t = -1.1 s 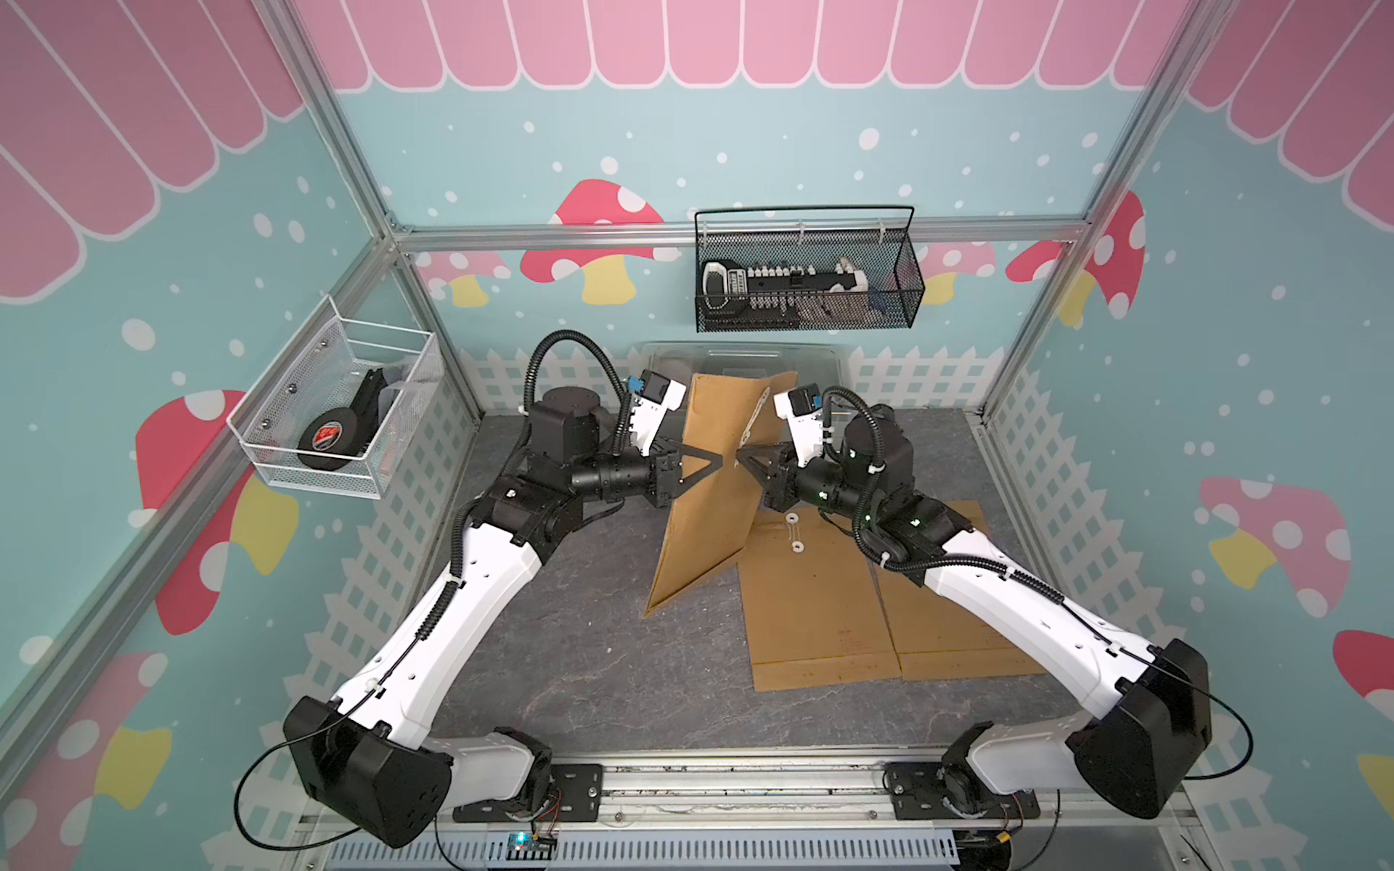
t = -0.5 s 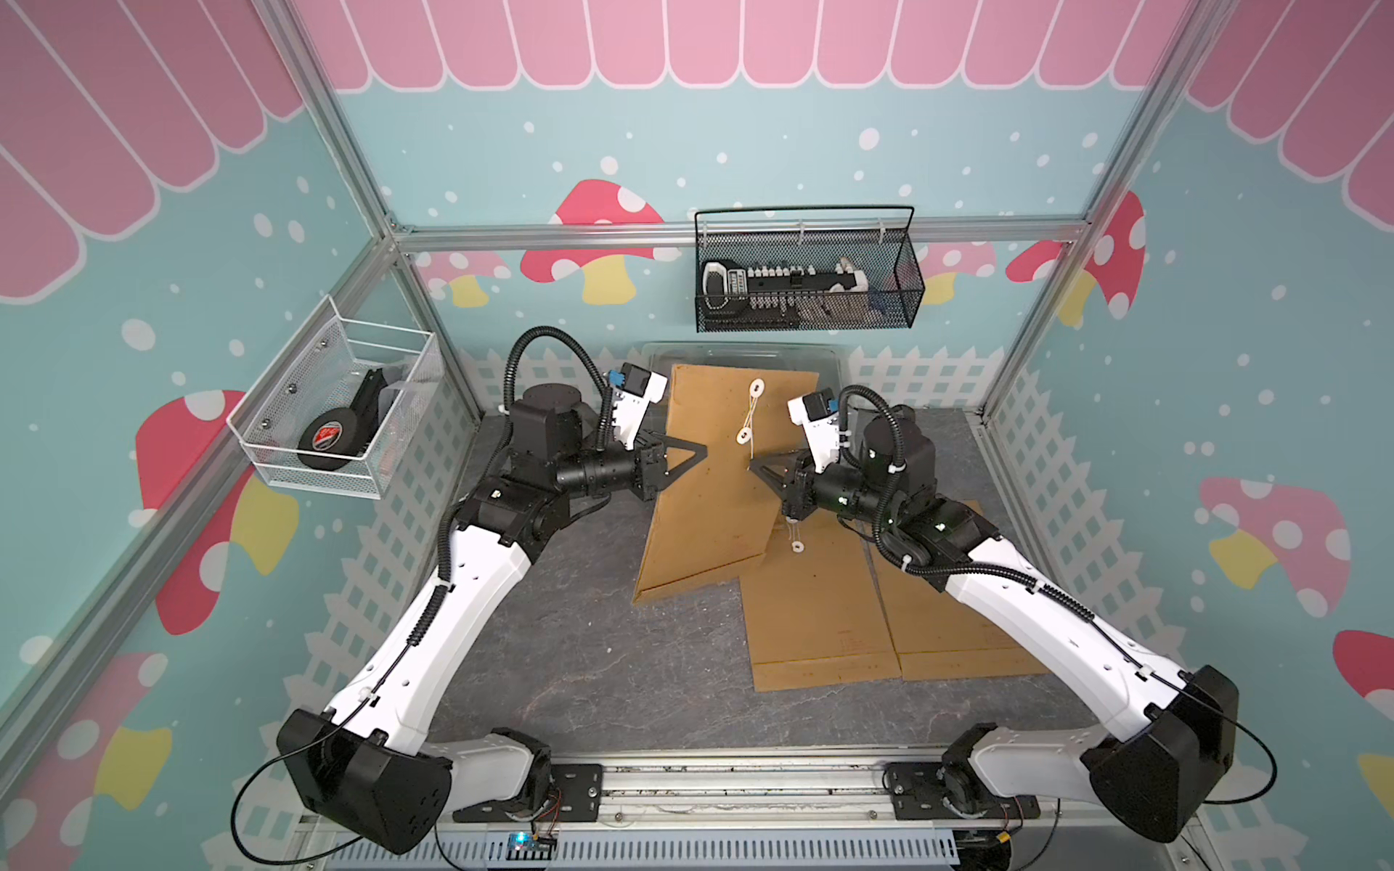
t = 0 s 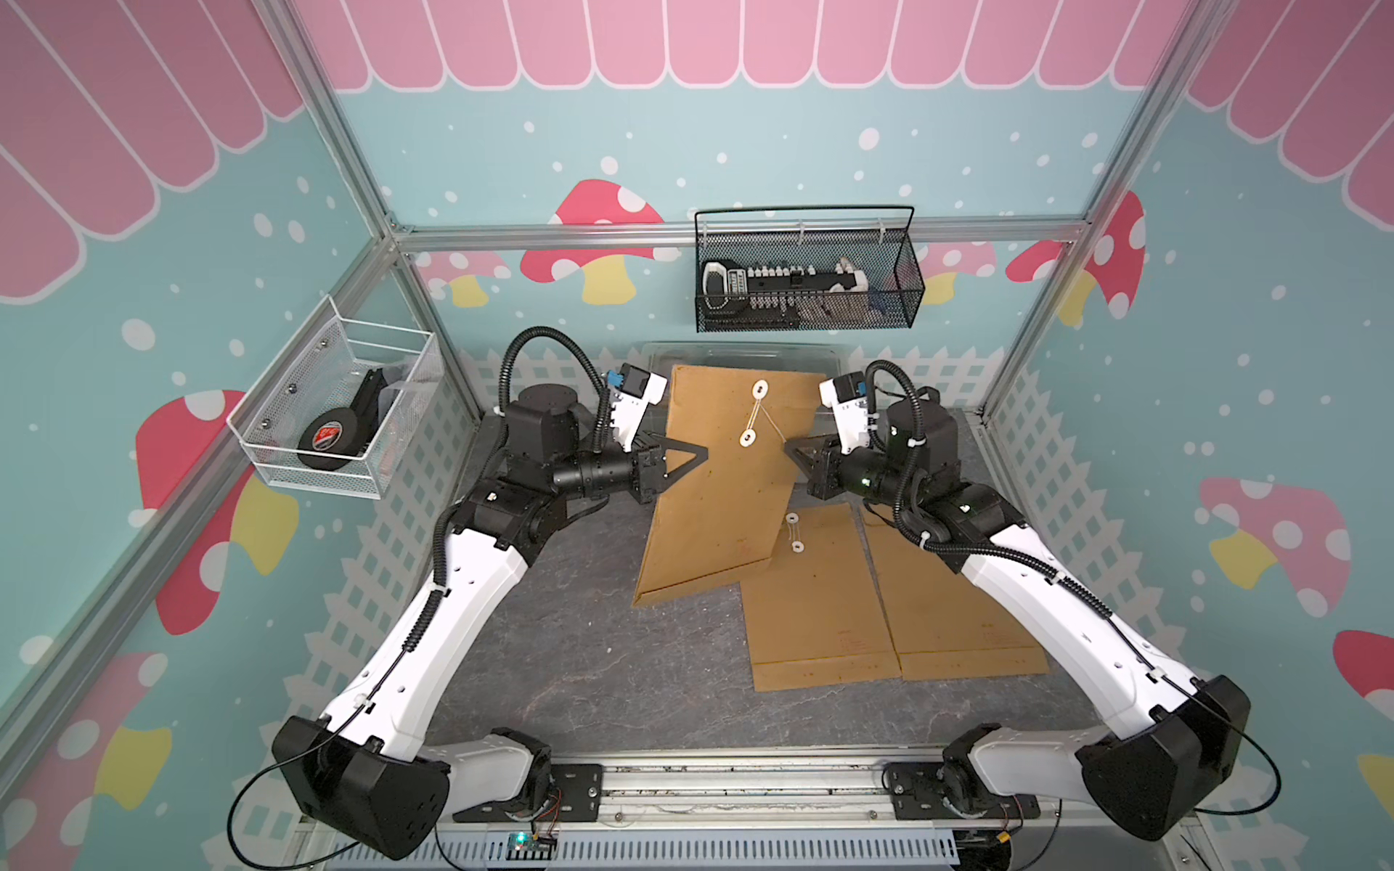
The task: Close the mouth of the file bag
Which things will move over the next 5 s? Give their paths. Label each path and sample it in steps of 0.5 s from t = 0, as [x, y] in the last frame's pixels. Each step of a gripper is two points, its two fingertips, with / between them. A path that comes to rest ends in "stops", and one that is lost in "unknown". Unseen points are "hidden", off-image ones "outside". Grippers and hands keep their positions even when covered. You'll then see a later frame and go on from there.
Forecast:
brown paper file bag: [723, 475] [723, 477] [732, 492] [728, 486] [729, 488] [730, 490] [732, 492] [735, 506] stops
robot's left gripper: [704, 453]/[705, 453] [703, 455]/[704, 455] [723, 470]/[724, 470] [725, 466]/[726, 467] [725, 468]/[726, 469] [718, 462]/[718, 463] [719, 470]/[720, 470] [724, 481]/[725, 482] stops
robot's right gripper: [786, 446]/[787, 446] [810, 453]/[816, 451] [788, 444]/[807, 431] [783, 433]/[794, 425] [784, 427]/[785, 426] [802, 437]/[802, 437] [816, 421]/[817, 421] [811, 408]/[812, 408] [781, 421]/[782, 420] [820, 419]/[821, 419] [814, 410]/[814, 409]

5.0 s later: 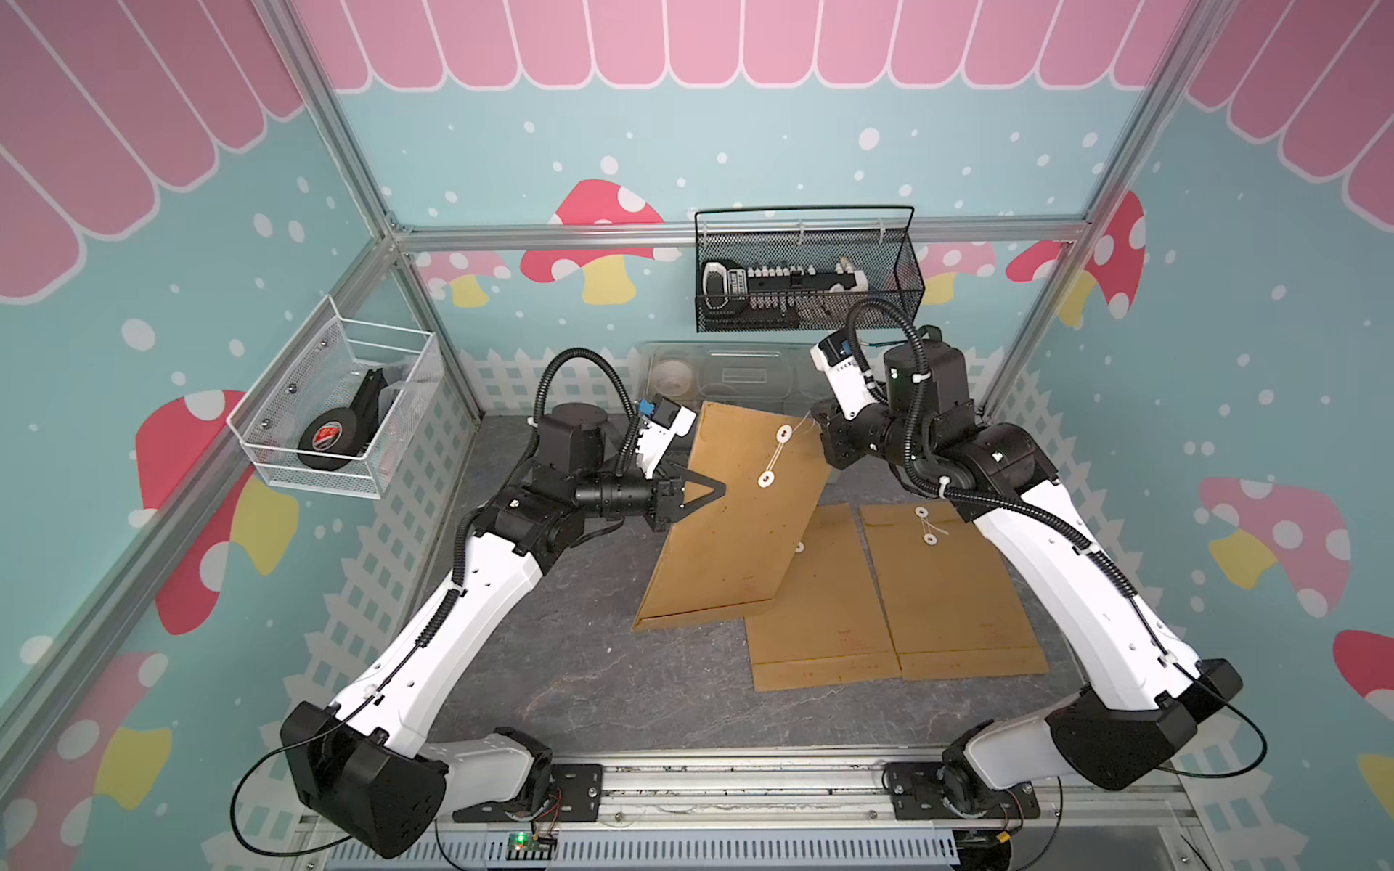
brown paper file bag: [734, 512] [735, 514] [734, 513] [721, 488] [722, 480] [725, 475] [696, 511] [664, 560] [653, 588] stops
robot's left gripper: [722, 489]/[723, 490] [730, 495]/[731, 496] [728, 492]/[729, 493] [711, 464]/[712, 465] [696, 455]/[697, 456] [699, 454]/[700, 454] [597, 486]/[619, 478] [587, 506]/[617, 498] [593, 501]/[626, 494] [571, 527]/[610, 525] [517, 531]/[570, 519]
robot's right gripper: [814, 410]/[814, 409] [784, 412]/[785, 412] [767, 433]/[767, 432] [743, 482]/[745, 480] [778, 499]/[813, 482] [779, 478]/[787, 471] [750, 539]/[751, 539] [701, 551]/[702, 551] [705, 576]/[740, 576] [836, 530]/[888, 522] [919, 533]/[975, 540]

